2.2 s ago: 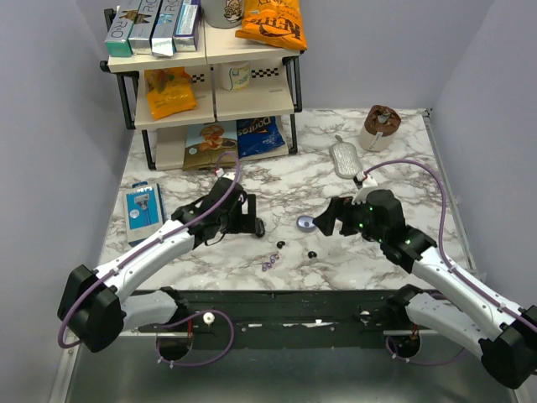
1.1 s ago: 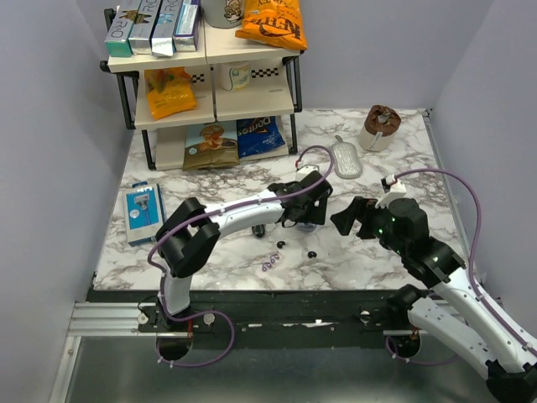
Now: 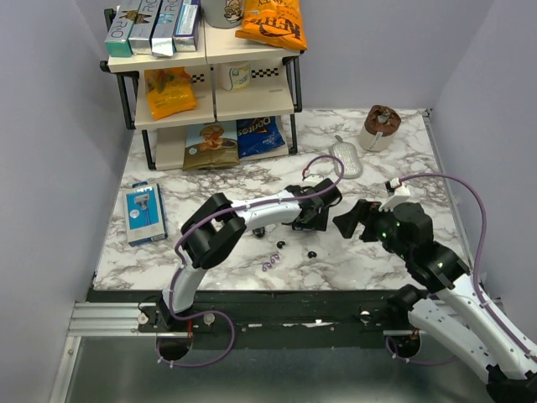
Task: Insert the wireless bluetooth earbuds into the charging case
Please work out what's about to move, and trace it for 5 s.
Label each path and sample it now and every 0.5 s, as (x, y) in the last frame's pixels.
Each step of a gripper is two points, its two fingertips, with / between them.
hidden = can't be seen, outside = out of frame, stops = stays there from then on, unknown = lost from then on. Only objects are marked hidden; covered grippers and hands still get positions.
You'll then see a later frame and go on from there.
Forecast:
robot's left gripper: (293, 223)/(317, 227) (297, 225)/(316, 227) (296, 224)/(315, 226) (287, 218)/(305, 222) (278, 226)/(291, 241) (282, 223)/(293, 241) (289, 225)/(299, 245) (293, 227)/(302, 248) (292, 226)/(301, 247) stops
robot's right gripper: (335, 218)/(358, 218) (336, 219)/(359, 219) (338, 220)/(361, 220) (342, 215)/(365, 215) (329, 216)/(351, 211) (309, 229)/(328, 220) (293, 234)/(311, 222) (291, 235)/(310, 224) (293, 231)/(313, 220) (296, 229)/(316, 218) (298, 226)/(320, 216)

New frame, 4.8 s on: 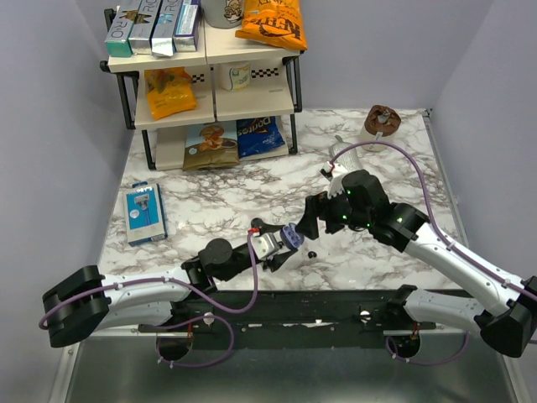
lavender charging case: (292, 237) (293, 235) (296, 233) (300, 229) (304, 225) (314, 222) (308, 230) (306, 232) (306, 232) (298, 230) (271, 221)
robot's left gripper: (288, 228)/(299, 248) (288, 228)/(299, 248) (288, 227)/(298, 248) (288, 226)/(299, 246) (286, 216)/(302, 244) (291, 219)/(297, 245) (303, 225)/(303, 248) (305, 227)/(306, 242) (306, 233)/(306, 241) (300, 233)/(301, 240) (270, 222)/(275, 229)
robot's right gripper: (297, 227)/(319, 216) (295, 228)/(312, 218) (295, 230)/(304, 225) (297, 230)/(300, 228) (309, 219)/(311, 217) (320, 213)/(322, 210) (312, 223)/(314, 219) (308, 225)/(309, 221) (307, 226)/(309, 221) (309, 220)/(329, 196) (316, 234)/(324, 230)

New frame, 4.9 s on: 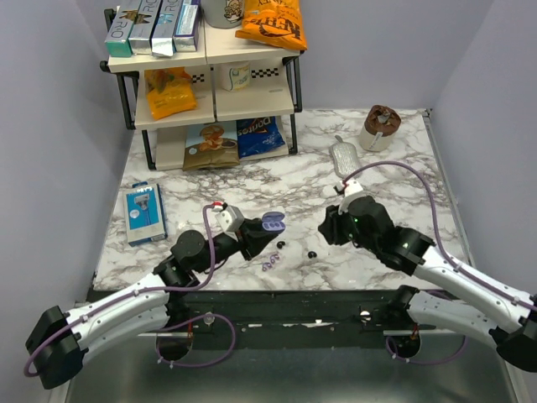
lavender charging case: (274, 222) (255, 214) (245, 211) (244, 210) (245, 211) (246, 211) (247, 210) (261, 211) (292, 202) (309, 192) (315, 189)
purple earbud: (274, 258) (274, 258) (274, 258) (274, 258) (274, 258) (275, 257) (281, 246) (302, 226) (327, 208) (336, 199) (332, 191)
robot's left gripper: (273, 224)/(278, 231) (252, 214)/(258, 219) (246, 215)/(253, 219) (245, 214)/(252, 218) (245, 215)/(252, 219) (246, 216)/(254, 220) (247, 215)/(254, 219) (258, 213)/(265, 217) (292, 206)/(298, 211) (311, 192)/(317, 198) (316, 190)/(322, 197)
robot's right gripper: (319, 226)/(328, 223) (287, 255)/(294, 251) (275, 255)/(284, 250) (273, 257)/(283, 252) (274, 256)/(281, 253) (275, 255)/(278, 254) (283, 240)/(284, 240) (308, 220)/(309, 220) (333, 205)/(333, 205) (343, 195)/(344, 195) (339, 187)/(339, 187)

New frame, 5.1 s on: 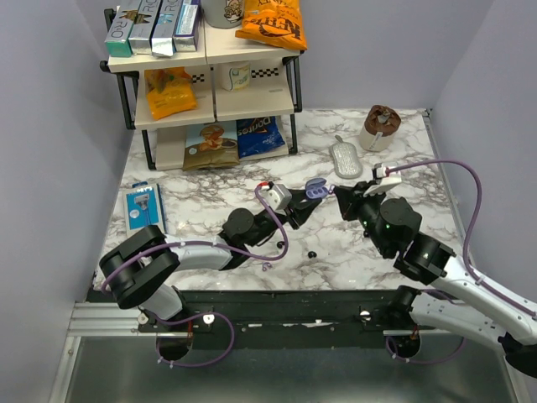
lavender charging case: (316, 189) (319, 188) (320, 188) (321, 188) (321, 187) (321, 186) (321, 187) (321, 192) (320, 194) (319, 195) (308, 197)
purple earbud: (331, 190) (329, 188) (327, 186) (327, 187) (327, 188) (326, 188) (327, 189) (327, 193) (326, 196) (325, 197) (314, 199)
robot's right gripper: (338, 186)/(338, 186) (333, 183)/(333, 183) (331, 185)/(331, 184) (333, 185)/(333, 185) (332, 185)/(335, 184) (330, 186)/(337, 184) (331, 185)/(342, 183) (338, 180)/(347, 179) (334, 185)/(343, 183) (328, 188)/(337, 186) (332, 188)/(343, 186)

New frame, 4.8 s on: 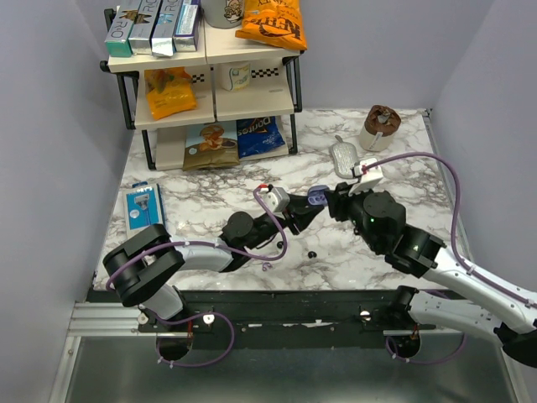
lavender charging case: (319, 196) (283, 196) (234, 191) (231, 194) (231, 195) (231, 195) (231, 195) (232, 193) (231, 192) (233, 194) (235, 194)
purple earbud: (325, 197) (289, 197) (241, 190) (238, 194) (237, 195) (237, 195) (237, 195) (239, 193) (239, 192) (240, 194) (243, 195)
purple earbud: (267, 266) (267, 266) (267, 266) (267, 266) (267, 266) (267, 266) (276, 253) (312, 217) (318, 216) (318, 220) (319, 221)
robot's left gripper: (319, 198)/(324, 205) (274, 192)/(281, 198) (235, 193)/(243, 197) (231, 197)/(239, 201) (232, 198)/(240, 202) stops
robot's right gripper: (326, 190)/(336, 188) (325, 196)/(334, 193) (280, 258)/(285, 254) (265, 263)/(273, 259) (266, 265)/(275, 261) (267, 265)/(272, 262) (277, 255)/(279, 254) (323, 210)/(324, 211) (321, 217)/(322, 218) (320, 218)/(327, 226) (326, 200)/(337, 203)

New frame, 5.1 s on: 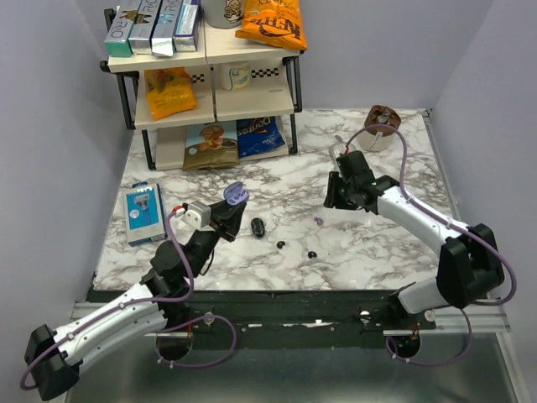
lavender charging case: (236, 194) (243, 197) (245, 199) (246, 199) stops
purple earbud: (243, 195) (251, 198) (253, 200) (253, 200) stops
robot's left gripper: (238, 197)/(246, 201) (244, 201)/(252, 205) (246, 202)/(254, 206) stops
robot's right gripper: (326, 204)/(337, 205) (321, 215)/(333, 215) (315, 219)/(326, 219) (303, 218)/(314, 221) (310, 217)/(321, 219) (310, 217)/(321, 218) (305, 223)/(318, 222) (312, 223)/(321, 222) (323, 217)/(335, 215) (317, 209)/(330, 211) (312, 216)/(325, 222)

